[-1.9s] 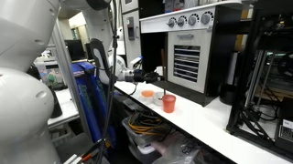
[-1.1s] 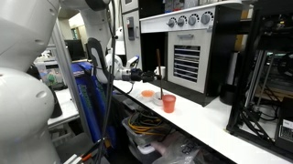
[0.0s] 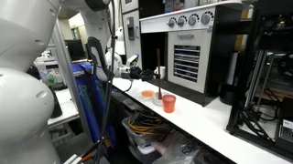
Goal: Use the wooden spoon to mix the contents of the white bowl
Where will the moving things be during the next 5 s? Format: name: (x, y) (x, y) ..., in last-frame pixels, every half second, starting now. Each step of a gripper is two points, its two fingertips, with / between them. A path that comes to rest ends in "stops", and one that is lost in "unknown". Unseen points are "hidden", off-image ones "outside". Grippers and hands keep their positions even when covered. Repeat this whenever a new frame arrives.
wooden spoon: (159, 75) (161, 75) (161, 75) (159, 77) (157, 81) (158, 84) (165, 80) (166, 76) (163, 72) (158, 66) (156, 69)
white bowl: (160, 98) (160, 98) (160, 98) (163, 98) (168, 97) (173, 97) (177, 97) stops
gripper: (160, 77)/(159, 77) (162, 77)/(162, 78) (162, 77)/(161, 78) (159, 77)/(159, 78) (154, 86)/(154, 87) (156, 86)/(156, 86) (163, 79)/(163, 79) (163, 76)/(163, 76) (160, 71)/(160, 72) (156, 66)/(156, 67) (155, 68)/(155, 69)

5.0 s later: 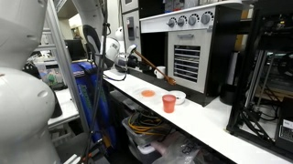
wooden spoon: (156, 69) (157, 75) (157, 76) (156, 66) (152, 59) (147, 63) (144, 65) (143, 68) (145, 73) (148, 82) (149, 87)
gripper: (155, 68)/(155, 69) (154, 73)/(154, 74) (154, 74)/(154, 75) (155, 64)/(155, 65) (151, 59)/(151, 59) (146, 63)/(146, 63) (143, 65)/(142, 66) (143, 70)/(142, 71) (144, 71)/(143, 72) (143, 75)/(142, 76) (143, 76)/(143, 77)

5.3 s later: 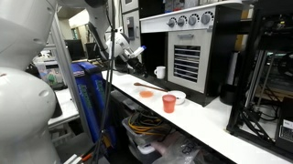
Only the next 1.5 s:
gripper: (147, 77)/(146, 77) (150, 70)/(146, 73) (150, 64)/(139, 69) (153, 59)/(139, 66)

